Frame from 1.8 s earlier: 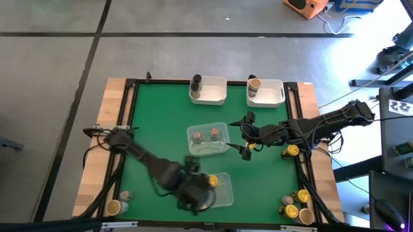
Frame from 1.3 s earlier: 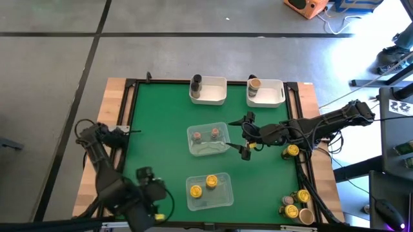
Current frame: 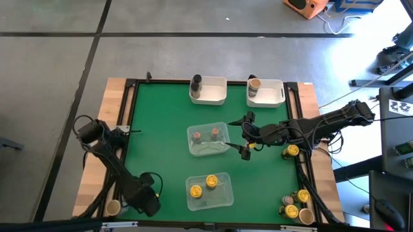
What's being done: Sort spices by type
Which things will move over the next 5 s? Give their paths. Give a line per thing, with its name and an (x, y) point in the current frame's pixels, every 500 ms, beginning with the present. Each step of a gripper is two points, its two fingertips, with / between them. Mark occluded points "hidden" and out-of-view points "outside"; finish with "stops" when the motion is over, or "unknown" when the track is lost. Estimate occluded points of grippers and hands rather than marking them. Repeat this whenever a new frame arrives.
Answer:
robot's left gripper: (126, 186)/(134, 199) (122, 188)/(130, 201) (124, 191)/(130, 203) (124, 191)/(126, 199) (126, 183)/(127, 191) (154, 165)/(155, 174) (191, 140)/(191, 148) (207, 134)/(208, 142) (205, 137)/(205, 144) (206, 135)/(206, 142) (210, 132)/(210, 144)
robot's right gripper: (225, 143)/(228, 125) (225, 143)/(228, 125) (225, 143)/(228, 125) (225, 143)/(228, 125) (225, 143)/(228, 125) (226, 143)/(229, 124) (227, 141)/(230, 123) (231, 135)/(235, 118) (236, 127)/(243, 110) stops

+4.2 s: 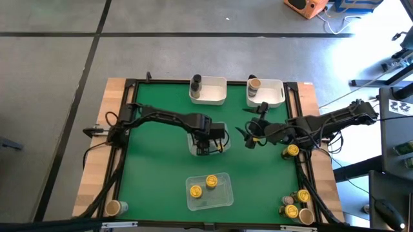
robot's left gripper: (205, 135)/(205, 142) (207, 134)/(207, 143) (206, 133)/(207, 145) (188, 145)/(188, 159) (163, 172)/(163, 187) (170, 187)/(169, 203) (170, 183)/(168, 205) (139, 187)/(141, 209) (118, 198)/(124, 218) (125, 208)/(135, 226) (113, 208)/(121, 228)

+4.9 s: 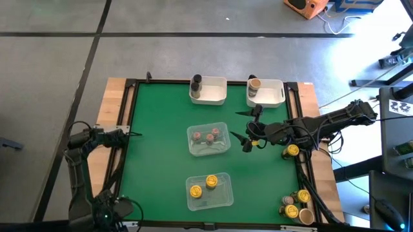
robot's left gripper: (117, 207)/(124, 227) (111, 202)/(116, 221) (113, 196)/(115, 216) (115, 202)/(117, 216) (129, 191)/(132, 203) (154, 157)/(156, 169) (169, 120)/(169, 131) (178, 114)/(178, 125) (182, 113)/(181, 126) (172, 108)/(174, 120) (169, 110)/(173, 122)
robot's right gripper: (230, 132)/(236, 114) (230, 132)/(236, 114) (230, 132)/(236, 114) (230, 132)/(235, 114) (230, 132)/(235, 114) (227, 141)/(230, 123) (227, 128)/(231, 112) (222, 120)/(226, 105) (215, 120)/(219, 105) (207, 120)/(211, 105) (189, 118)/(193, 103)

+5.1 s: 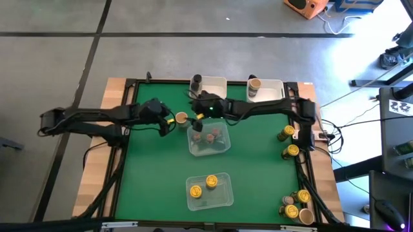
white canister with tan lid: (183, 120) (184, 120) (185, 119) (184, 118) (192, 104) hidden hidden hidden hidden hidden hidden
robot's right gripper: (185, 118)/(189, 104) (179, 122)/(184, 109) (179, 124)/(184, 112) (179, 121)/(182, 111) (185, 106)/(190, 95) (225, 85)/(234, 76) (254, 80)/(265, 76) (261, 82)/(272, 79) (261, 85)/(272, 83) (261, 89)/(271, 88) (260, 90)/(274, 88)

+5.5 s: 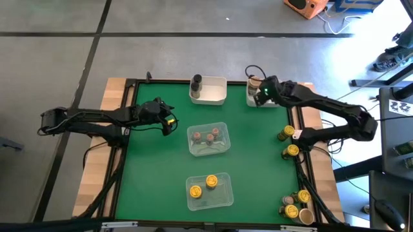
spice jar with yellow lid: (286, 133) (286, 133) (286, 133) (285, 133) (281, 133) (275, 134) (272, 133) (269, 130) (256, 147) (243, 164) (231, 179)
robot's right gripper: (261, 93)/(274, 88) (270, 117)/(284, 112) (277, 128)/(292, 126) (280, 132)/(295, 129) (277, 136)/(291, 133) (268, 134)/(281, 130) (267, 133)/(277, 130) (261, 128)/(269, 125) (252, 128)/(259, 124) (235, 154)/(240, 147) (228, 181)/(230, 173)

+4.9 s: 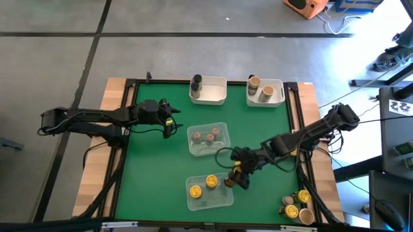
spice jar with yellow lid: (233, 178) (228, 179) (225, 177) stops
robot's left gripper: (181, 112)/(183, 125) (181, 113)/(183, 125) (181, 113)/(183, 125) (181, 113)/(183, 125) (181, 113)/(183, 125) (181, 112)/(184, 124) (185, 105)/(187, 118) (184, 107)/(186, 120) (185, 103)/(187, 117) stops
robot's right gripper: (230, 178)/(233, 171) (223, 184)/(225, 175) (220, 180)/(222, 171) (220, 180)/(222, 168) (229, 171)/(231, 158) (257, 148)/(264, 138) (276, 137)/(285, 129) (284, 155)/(297, 145) (284, 153)/(298, 143) (286, 157)/(301, 149) (279, 159)/(293, 152)

